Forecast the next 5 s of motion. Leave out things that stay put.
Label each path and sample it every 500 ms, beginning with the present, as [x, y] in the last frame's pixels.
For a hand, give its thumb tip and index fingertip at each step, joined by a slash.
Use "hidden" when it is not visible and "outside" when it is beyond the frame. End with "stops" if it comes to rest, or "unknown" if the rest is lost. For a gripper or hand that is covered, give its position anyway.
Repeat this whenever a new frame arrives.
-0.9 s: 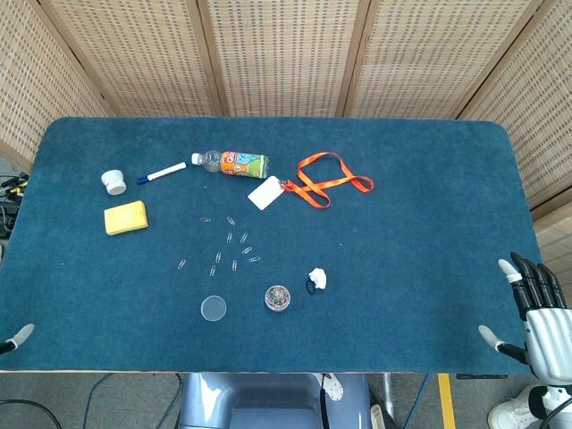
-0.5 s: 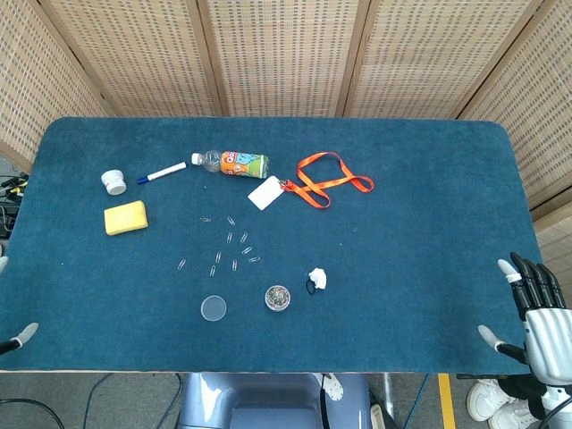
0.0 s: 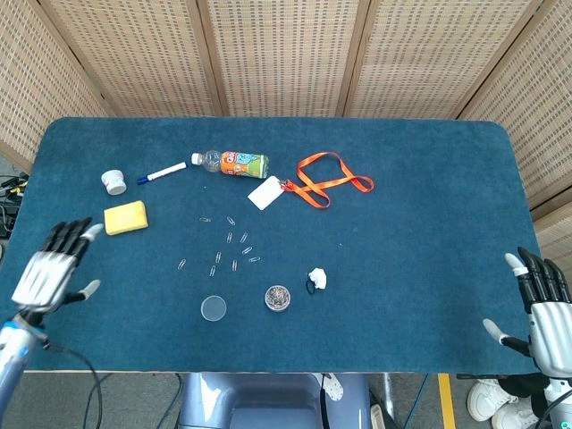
left robot hand: [97, 282]/[100, 226] [172, 252]/[191, 226] [201, 253]/[214, 240] [218, 255]/[227, 249] [223, 256]/[233, 250] [220, 255]/[229, 249] [215, 255]/[222, 247] [214, 255]/[223, 246] [214, 253]/[223, 246] [227, 255]/[237, 245] [266, 282]/[275, 276]
right robot hand: [485, 322]/[508, 256] [491, 315]/[513, 250] [492, 313]/[515, 250] stops

